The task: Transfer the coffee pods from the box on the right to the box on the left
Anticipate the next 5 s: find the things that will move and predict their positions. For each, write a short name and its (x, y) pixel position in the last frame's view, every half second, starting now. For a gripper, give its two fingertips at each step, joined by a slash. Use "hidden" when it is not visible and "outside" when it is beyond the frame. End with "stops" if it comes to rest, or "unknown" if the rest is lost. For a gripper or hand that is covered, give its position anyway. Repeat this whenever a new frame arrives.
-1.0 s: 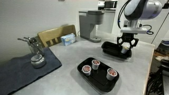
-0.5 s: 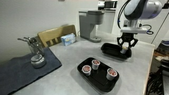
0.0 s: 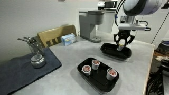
coffee pod with yellow lid: (120, 47) (115, 42) (106, 43) (105, 54) (104, 64) (103, 74) (105, 81) (105, 84) stops
gripper: (124, 48)/(118, 47) (119, 42)/(113, 42) (109, 43)/(103, 44) (104, 52)/(97, 55) (103, 61)/(98, 66) (107, 71)/(102, 78) (109, 78)/(105, 86) (109, 78)/(105, 88) (108, 71)/(101, 87) (109, 58)/(100, 70) (118, 41)/(107, 49)

